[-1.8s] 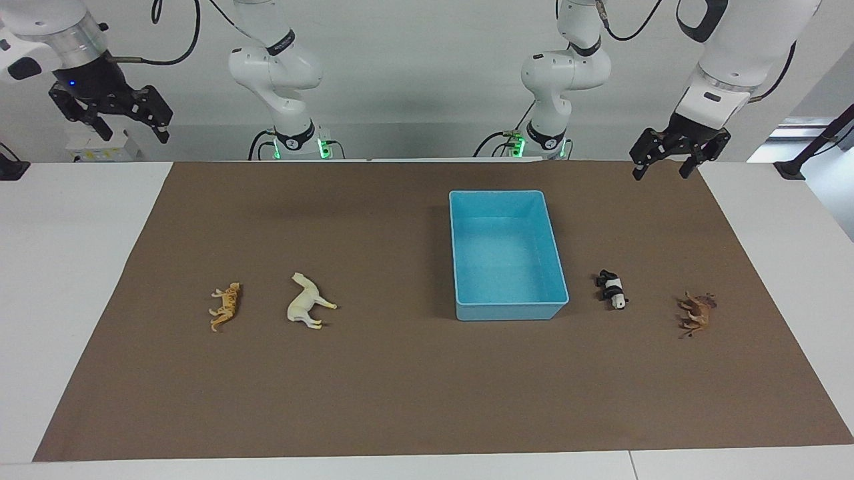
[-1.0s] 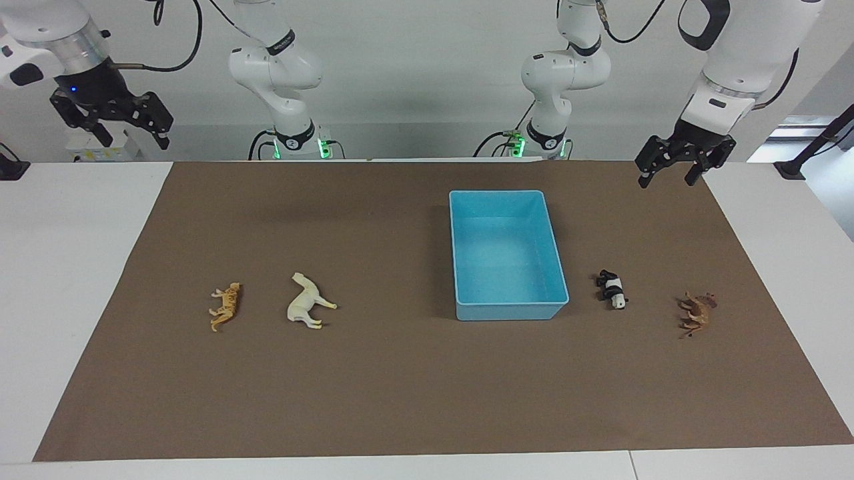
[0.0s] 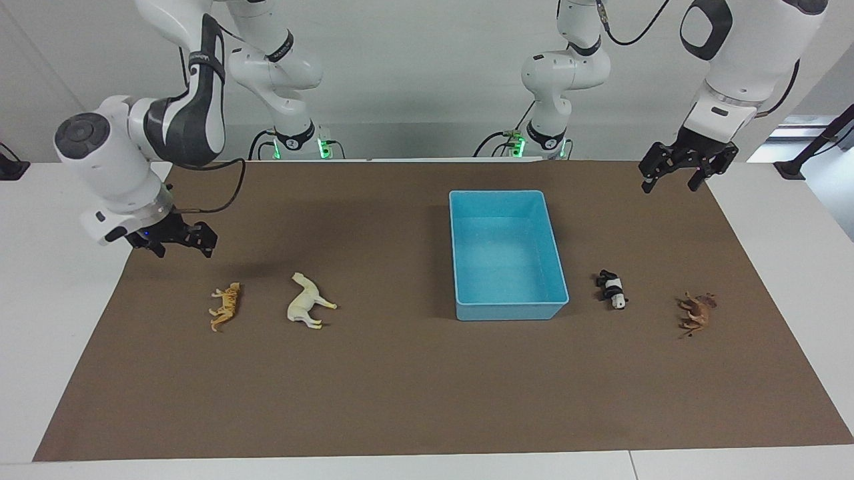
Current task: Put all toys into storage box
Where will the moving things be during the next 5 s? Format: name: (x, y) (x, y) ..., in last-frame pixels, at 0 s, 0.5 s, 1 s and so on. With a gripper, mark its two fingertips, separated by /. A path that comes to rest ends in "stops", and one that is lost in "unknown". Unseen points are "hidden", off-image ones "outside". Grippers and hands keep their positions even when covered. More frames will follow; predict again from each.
orange toy tiger: (227, 305) (227, 305) (227, 305) (227, 305) (228, 305) (226, 300) (202, 271) (198, 237) (346, 209) (468, 216) (510, 247)
toy panda: (612, 289) (612, 289) (612, 289) (612, 289) (612, 289) (613, 288) (580, 283) (474, 278) stops
robot's left gripper: (649, 195)/(693, 193) (629, 248)/(669, 247) (612, 282)/(649, 282) (597, 285)/(633, 286) (595, 290)/(626, 291) (602, 291)/(622, 292) (549, 262)/(570, 258) (523, 252)/(561, 245) (652, 263)/(696, 268) (686, 300)/(728, 309) (705, 303)/(750, 314)
robot's right gripper: (168, 263)/(210, 264) (184, 286)/(224, 287) (201, 306)/(240, 305) (208, 310)/(243, 309) (227, 310)/(240, 310) (223, 295)/(237, 295) (186, 243)/(203, 242) (192, 234)/(209, 233) (351, 204)/(367, 206) (477, 216)/(492, 218) (481, 228)/(510, 234)

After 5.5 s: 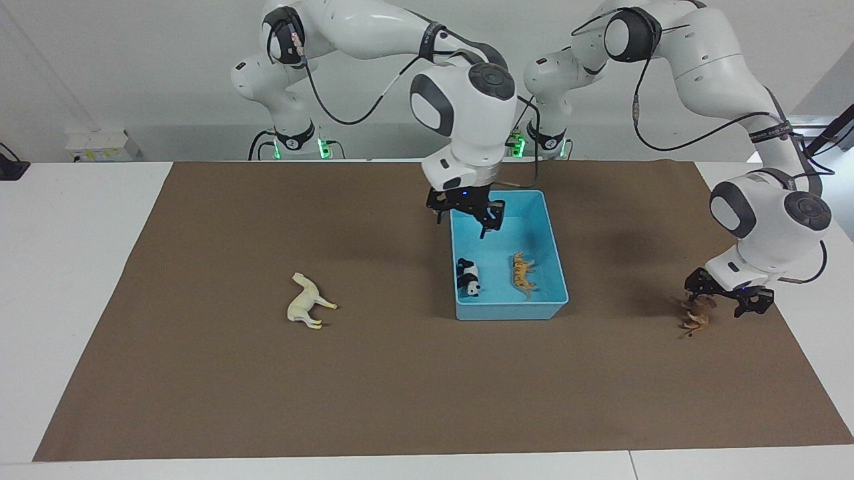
cream toy horse: (307, 303) (307, 303) (307, 303) (307, 303) (302, 293) (295, 258) (325, 227) (426, 209) (502, 215) (499, 236) (494, 243)
brown toy lion: (697, 313) (697, 313) (697, 313) (699, 312) (677, 301) (605, 275) (533, 269) (496, 280) (496, 280) (496, 287) (495, 291)
robot's left gripper: (689, 297)/(730, 311) (680, 298)/(720, 312) (678, 300)/(714, 313) (687, 303)/(706, 309) (670, 297)/(690, 299) (554, 262)/(572, 256) (543, 258)/(582, 243) (643, 237)/(686, 226) (649, 178)/(694, 170) (644, 178)/(689, 173) (636, 186)/(681, 183)
robot's right gripper: (403, 235)/(443, 250) (292, 294)/(328, 311) (283, 297)/(316, 311) (289, 303)/(316, 312) (296, 298)/(311, 303) (285, 236)/(303, 241) (304, 224)/(323, 229) (429, 204)/(447, 206) (496, 221)/(513, 222) (469, 214)/(507, 224) (349, 230)/(391, 244)

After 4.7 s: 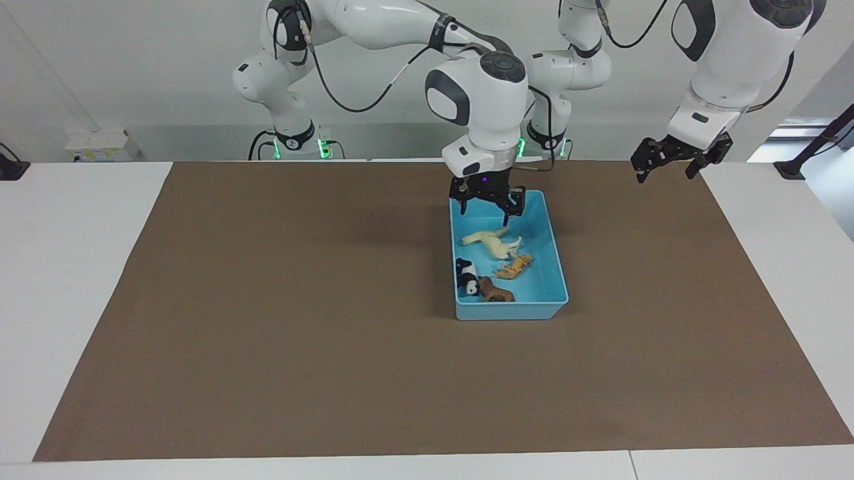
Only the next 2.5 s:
robot's left gripper: (640, 179)/(685, 175) (636, 187)/(680, 184) (626, 190)/(669, 190) stops
robot's right gripper: (450, 216)/(490, 228) (285, 241)/(329, 254) (162, 261)/(213, 261) (135, 204)/(185, 204) (137, 161)/(187, 161) (126, 155)/(178, 156)

